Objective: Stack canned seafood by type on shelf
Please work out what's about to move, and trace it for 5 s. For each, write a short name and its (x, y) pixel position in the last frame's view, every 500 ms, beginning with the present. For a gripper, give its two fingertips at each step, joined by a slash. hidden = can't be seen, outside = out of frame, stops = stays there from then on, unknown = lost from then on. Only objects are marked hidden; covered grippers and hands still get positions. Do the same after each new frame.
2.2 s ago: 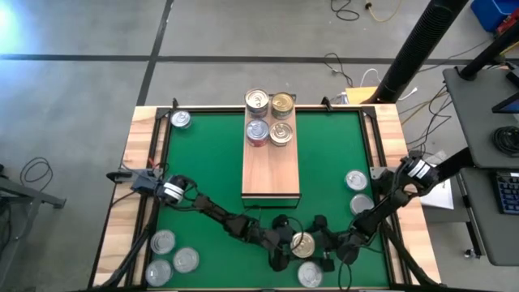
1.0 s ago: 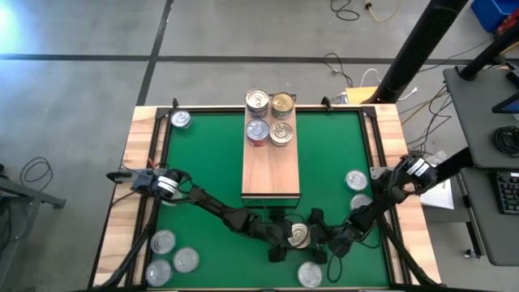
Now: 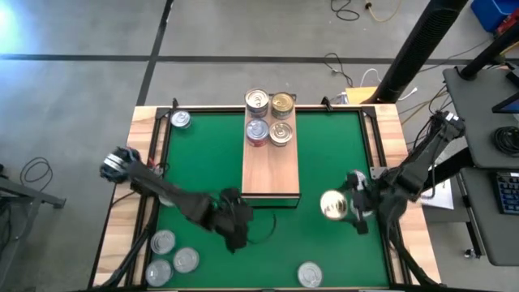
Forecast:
gold-lidded can: (334, 205) (312, 165) (294, 142) (280, 124) (280, 126) stops
robot's left gripper: (246, 205)/(250, 228) (246, 168)/(248, 193) (256, 135)/(255, 159) (266, 128)/(260, 151) (269, 126)/(263, 148) (278, 127)/(270, 147) stops
robot's right gripper: (332, 218)/(328, 196) (308, 177)/(308, 155) (280, 146)/(284, 126) (275, 133)/(284, 117) (274, 133)/(284, 118) (272, 137)/(282, 120) (275, 140)/(284, 122) (276, 141)/(283, 123) (273, 143)/(281, 125) (276, 146)/(283, 128) (281, 150)/(287, 131)

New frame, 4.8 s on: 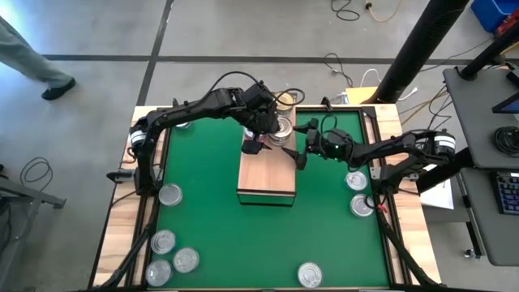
blue-labelled can: (355, 181) (355, 181) (355, 181) (355, 181) (355, 181) (356, 181) (354, 184) (327, 219) (286, 244) (279, 247) (282, 250)
silver can: (362, 205) (362, 205) (362, 205) (362, 205) (362, 205) (362, 205) (362, 205) (365, 215) (367, 220) stops
robot's left gripper: (277, 129)/(270, 148) (278, 128)/(270, 147) (266, 138)/(254, 157) (268, 170)/(252, 187) (272, 175)/(258, 194) (253, 191)/(241, 210) (239, 208)/(228, 231) (242, 224)/(228, 246) (249, 235)/(238, 259) (241, 241)/(235, 265) (254, 255)/(247, 278)
robot's right gripper: (281, 149)/(287, 130) (284, 146)/(291, 126) (284, 140)/(293, 121) (313, 138)/(324, 121) (326, 160)/(334, 149) (357, 177)/(359, 174) (350, 186)/(350, 186) (333, 222)/(333, 222) (280, 248)/(280, 248) (275, 256)/(280, 243) (282, 259)/(290, 238)

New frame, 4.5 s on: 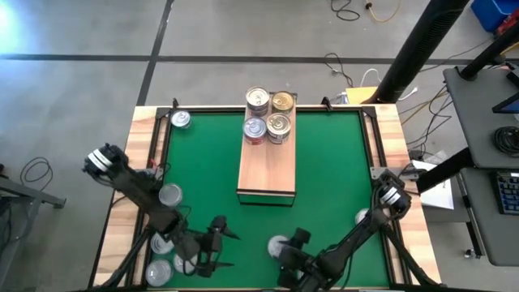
blue-labelled can: (279, 247) (281, 249) (284, 252) (288, 257) (282, 255) (288, 214) (290, 181) (296, 166) (292, 161) (290, 160) (287, 161)
robot's left gripper: (240, 241)/(234, 265) (254, 255)/(247, 279) (259, 239)/(257, 261) (276, 245)/(273, 267) (271, 241)/(268, 264) (264, 238)/(262, 260) (247, 235)/(244, 258) (267, 185)/(266, 210) (286, 173)/(282, 197) (286, 159)/(284, 182) (284, 160)/(281, 182)
robot's right gripper: (274, 255)/(279, 243) (282, 260)/(290, 238) (286, 264)/(291, 242) (286, 264)/(290, 242) (286, 263)/(288, 254) (294, 240)/(295, 233) (291, 187)/(293, 184) (296, 171)/(298, 169) (291, 168)/(293, 167) (287, 165)/(292, 161) (286, 167)/(291, 158)

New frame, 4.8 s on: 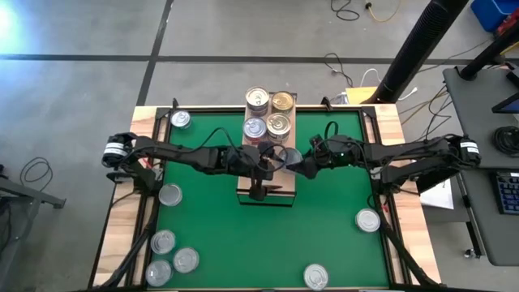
blue-labelled can: (289, 160) (284, 163) (278, 166) (273, 168) (270, 168) (263, 161) (256, 155) (252, 154) stops
robot's left gripper: (286, 164)/(282, 186) (282, 155)/(279, 178) (281, 160)/(276, 182) (273, 169)/(266, 191) (267, 167)/(260, 188) (256, 153)/(252, 174) (247, 145)/(245, 166) (244, 152)/(242, 174) (202, 177)/(207, 199) (184, 188)/(194, 207) (149, 224)/(164, 240)
robot's right gripper: (287, 166)/(291, 159) (285, 169)/(290, 158) (281, 174)/(287, 161) (273, 178)/(281, 163) (278, 183)/(287, 166) (283, 198)/(292, 181) (285, 204)/(293, 186) (294, 211)/(302, 192) (310, 236)/(317, 215) (318, 261)/(324, 241) (318, 269)/(322, 246)

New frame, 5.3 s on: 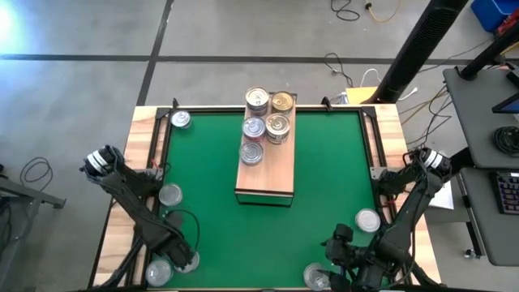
silver can with pinkish label: hidden hidden (230, 245) (235, 244) (261, 241) (281, 241) (296, 242) (298, 237) stops
silver can: (187, 260) (203, 267) (220, 274) stops
robot's left gripper: (151, 234)/(167, 246) (168, 244)/(181, 255) (196, 239)/(208, 251) (206, 235)/(217, 247) (243, 224)/(251, 237) (268, 232)/(275, 247) (280, 232)/(288, 247) (286, 229)/(293, 245) (284, 231)/(290, 247) (277, 232)/(281, 248) (281, 225)/(286, 241)
robot's right gripper: (319, 271)/(322, 247) (325, 273)/(324, 248) (328, 265)/(328, 241) (330, 258)/(331, 235) (331, 242)/(335, 221) (317, 264)/(313, 241) (310, 256)/(306, 235) (299, 253)/(296, 232) (299, 251)/(295, 229) (304, 240)/(301, 217) (308, 246)/(303, 225)

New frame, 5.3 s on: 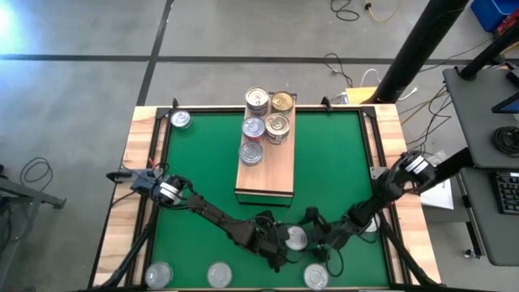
silver can with pinkish label: (296, 238) (297, 238) (297, 238) (291, 228) (283, 217) (275, 205) (245, 161) (242, 148) (248, 146) (254, 142) (252, 146)
robot's left gripper: (284, 221)/(289, 236) (285, 220)/(290, 233) (286, 219)/(291, 233) (264, 229)/(270, 243) (235, 224)/(242, 237) (228, 219)/(232, 232) (212, 203)/(213, 217) (201, 171)/(203, 185) (195, 155)/(197, 170) (199, 143)/(205, 157) (207, 135)/(212, 149)
robot's right gripper: (298, 250)/(293, 228) (296, 249)/(292, 227) (296, 248)/(292, 228) (310, 248)/(304, 227) (304, 256)/(295, 232) (276, 218)/(274, 194) (242, 175)/(244, 153) (239, 160)/(246, 141) (245, 159)/(258, 142) (246, 150)/(263, 139) (241, 154)/(259, 144)

